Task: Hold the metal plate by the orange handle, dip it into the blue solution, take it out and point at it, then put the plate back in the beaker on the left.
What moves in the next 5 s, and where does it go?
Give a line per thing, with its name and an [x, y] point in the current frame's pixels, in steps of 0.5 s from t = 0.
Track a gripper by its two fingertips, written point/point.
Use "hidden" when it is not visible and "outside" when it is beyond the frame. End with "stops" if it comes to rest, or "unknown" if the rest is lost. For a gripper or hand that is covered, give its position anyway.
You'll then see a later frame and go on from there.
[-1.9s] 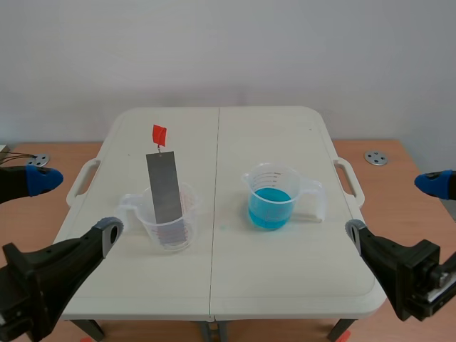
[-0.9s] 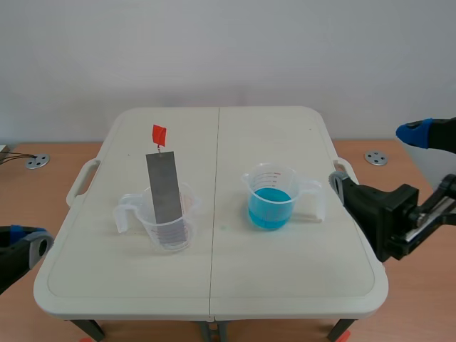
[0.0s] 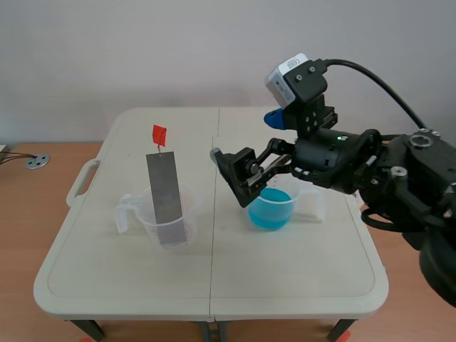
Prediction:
metal plate with orange handle: [166, 194] [166, 194] [166, 194] [166, 194] [165, 194] [163, 196] [161, 192] [161, 177] [162, 156] [163, 135] [204, 104]
robot's right gripper: [220, 151]/[269, 121] [166, 147]/[212, 119] [134, 152]/[182, 125] [132, 153]/[170, 130] [142, 150]/[164, 137] [152, 144]/[154, 143] [151, 141]/[152, 141] [142, 141]/[143, 140] [143, 122]/[145, 120] [159, 77]/[160, 76] [198, 18]/[199, 17]

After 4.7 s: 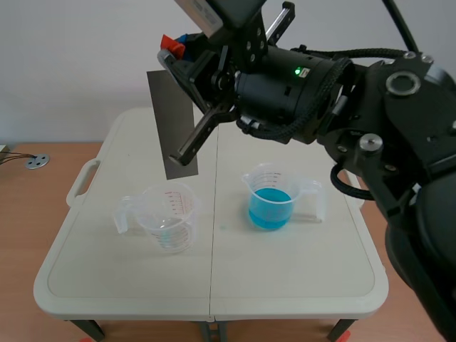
metal plate with orange handle: [175, 120] [224, 93] [274, 85] [280, 115] [281, 111] stops
robot's left gripper: outside outside outside [51, 204]/[51, 204] [132, 152]/[132, 152] [183, 152]/[183, 152] [224, 155]/[224, 155] [253, 174]/[253, 174] [249, 166]/[249, 166] [242, 166]/[242, 166] [146, 180]/[146, 180]
robot's right gripper: [172, 49]/[173, 48] [233, 20]/[235, 19] [290, 13]/[291, 12] [292, 53]/[293, 52] [293, 49]/[294, 48] stops

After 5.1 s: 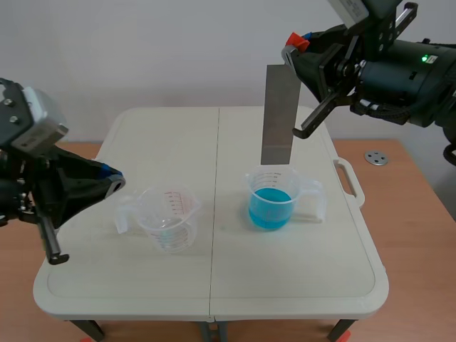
metal plate with orange handle: [280, 110] [281, 119] [282, 143] [280, 162] [276, 177] [276, 180] [276, 180] [276, 180] [276, 180] [276, 180] [278, 166]
robot's left gripper: [123, 180]/[123, 180] outside outside outside stops
robot's right gripper: [293, 48]/[294, 47] [293, 58]/[294, 57] [293, 89]/[294, 88] [292, 115]/[293, 114] [284, 142]/[285, 141] stops

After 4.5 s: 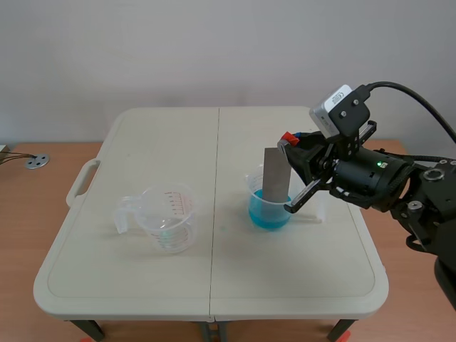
metal plate with orange handle: [276, 180] [278, 166] [281, 152] [286, 126] [287, 99] [286, 78] [286, 76] [285, 76] [284, 76] [282, 77] [275, 81]
robot's left gripper: outside outside outside outside [61, 184]/[61, 184] [148, 137]/[148, 137] [196, 145]/[196, 145] [230, 143]/[230, 143] [233, 136]/[233, 136] [216, 154]/[216, 154] [109, 146]/[109, 146]
robot's right gripper: [286, 143]/[287, 142] [285, 143]/[286, 142] [295, 107]/[296, 106] [298, 75]/[299, 73] [301, 38]/[302, 37] [303, 6]/[305, 5] [304, 2]/[305, 1] [303, 3]/[305, 2] [303, 3]/[305, 1] [304, 3]/[305, 2] [293, 6]/[295, 5]

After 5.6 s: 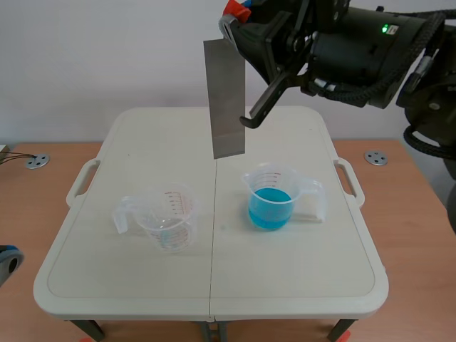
metal plate with orange handle: [227, 93] [162, 82] [138, 93] [141, 121] [145, 148] [152, 172] [161, 194] [160, 203] [159, 199] [159, 195] [158, 193]
robot's left gripper: [14, 255]/[14, 255] outside outside outside outside outside outside outside outside/[27, 341] outside/[29, 339] outside/[55, 225]
robot's right gripper: [232, 19]/[233, 17] outside [122, 20]/[123, 18] [128, 53]/[129, 52] [135, 87]/[136, 86] [143, 126]/[144, 125] [155, 149]/[156, 148] [151, 160]/[153, 158] [141, 176]/[173, 146] [148, 162]/[198, 128] [238, 151]/[290, 114]

